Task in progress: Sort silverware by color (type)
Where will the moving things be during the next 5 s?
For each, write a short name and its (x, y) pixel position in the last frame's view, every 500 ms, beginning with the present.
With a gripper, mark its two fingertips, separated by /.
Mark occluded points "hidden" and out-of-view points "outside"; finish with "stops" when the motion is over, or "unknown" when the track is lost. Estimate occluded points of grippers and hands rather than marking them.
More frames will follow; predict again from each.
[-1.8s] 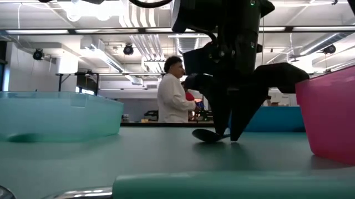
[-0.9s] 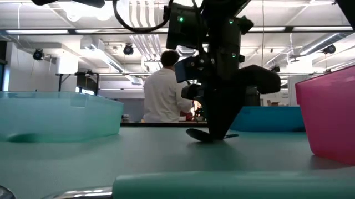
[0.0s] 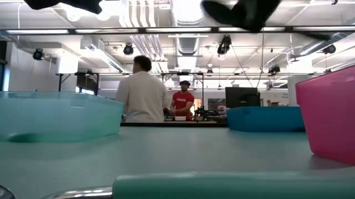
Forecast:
metal spoon with teal handle: (186, 187) (186, 187) (186, 187) (186, 187) (186, 187) (186, 187) (155, 160) (148, 118) (165, 44) (150, 46) (169, 37)
robot's left gripper: (101, 10)/(102, 0) (89, 36)/(83, 23) (66, 32)/(40, 5) (105, 5)/outside (139, 78)/(88, 32) (100, 176)/outside outside (155, 121)/(155, 121) (164, 50)/(164, 50) (148, 53)/(148, 53) (169, 44)/(169, 44)
robot's right gripper: (260, 25)/(260, 25) outside outside outside outside outside outside outside (300, 61)/(285, 63) (218, 68)/(219, 71) (186, 21)/(188, 33)

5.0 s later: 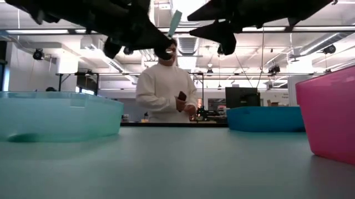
metal spoon with teal handle: (169, 37) (180, 37) (189, 36) (194, 34) (232, 71) (262, 86) hidden hidden hidden hidden hidden
robot's left gripper: (169, 44)/(169, 44) (183, 43)/(183, 43) (189, 41)/(189, 41) (195, 32)/(195, 32) (187, 37)/(193, 33) (133, 73)/(137, 74) (112, 93)/(113, 95) (109, 109)/(107, 111) (107, 124)/(105, 125) (102, 133)/(101, 133) (110, 125)/(110, 125)
robot's right gripper: (186, 21)/(188, 33) (184, 29)/(187, 41) (182, 15)/(183, 27) (182, 14)/(182, 16) (221, 68)/(222, 68) (251, 96)/(252, 95) (247, 100)/(251, 97) stops

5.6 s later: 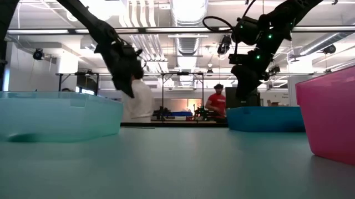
black spoon: (131, 127) (131, 127) (131, 127) (131, 127) (138, 114) (153, 93) (165, 81) (173, 75) (181, 74) (188, 94) (194, 114)
robot's left gripper: (133, 96)/(133, 96) (121, 124)/(121, 122) (126, 129)/(126, 129) (125, 135)/(125, 135) (136, 116)/(136, 116) (162, 88)/(162, 88) (180, 71)/(180, 71) (184, 67)/(184, 67) (187, 62)/(187, 62) (193, 55)/(193, 55) (194, 53)/(194, 53)
robot's right gripper: (237, 98)/(241, 97) (237, 98)/(241, 97) (237, 98)/(241, 97) (237, 98)/(241, 97) (241, 101)/(245, 100) (219, 87)/(225, 89) (201, 71)/(205, 76) (193, 59)/(196, 65) (192, 53)/(195, 59) (192, 46)/(194, 51) (194, 46)/(194, 46)

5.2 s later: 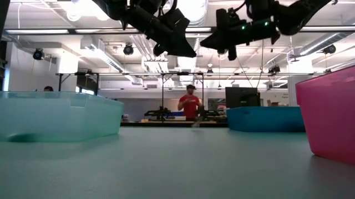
black spoon: (197, 122) (229, 128) (229, 128) (229, 128) (229, 128) (227, 128) (226, 129) (225, 129) (222, 113) (249, 63) (323, 14)
robot's left gripper: (193, 55)/(194, 54) (182, 70)/(184, 70) (169, 69)/(171, 68) (158, 56)/(159, 55) (156, 51)/(156, 51) (153, 54)/(153, 53) (152, 54)/(153, 53) (152, 54)/(153, 53) (152, 54)/(152, 54) (143, 59)/(143, 59) (142, 60)/(142, 60)
robot's right gripper: (200, 44)/(200, 44) (212, 63)/(212, 63) (208, 96)/(212, 99) (214, 122)/(218, 123) (222, 128)/(226, 128) (220, 136)/(222, 136) (220, 136)/(223, 135) (221, 136)/(221, 136) (217, 117)/(217, 117) (220, 72)/(220, 72) outside

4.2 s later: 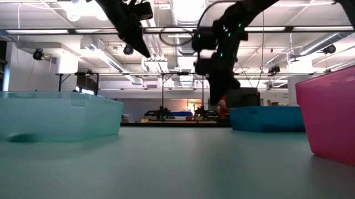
black spoon: (221, 103) (267, 37) (341, 7) hidden hidden hidden hidden hidden hidden hidden hidden
robot's left gripper: (149, 56)/(149, 56) (142, 60)/(142, 60) (143, 60)/(143, 59) (137, 63)/(138, 62) (123, 50)/(123, 48) (97, 51)/(98, 48) (100, 64)/(100, 61) (103, 70)/(103, 67) (102, 74)/(101, 71) (102, 83)/(101, 81) (101, 81)/(101, 79)
robot's right gripper: (213, 105)/(213, 105) (250, 41)/(250, 41) outside outside outside (304, 28)/(296, 35) (285, 27)/(279, 37) (290, 47)/(284, 55) (295, 64)/(289, 71) (290, 67)/(286, 73) (291, 62)/(286, 69)

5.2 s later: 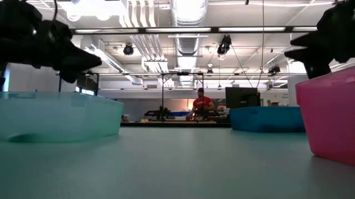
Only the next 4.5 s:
robot's left gripper: (101, 65)/(100, 62) (96, 41)/(95, 37) (95, 50)/(96, 48) (90, 55)/(92, 53) stops
robot's right gripper: (291, 47)/(286, 56) (290, 24)/(286, 34) (273, 45)/(275, 53) (275, 54)/(279, 59) (274, 56)/(278, 61) stops

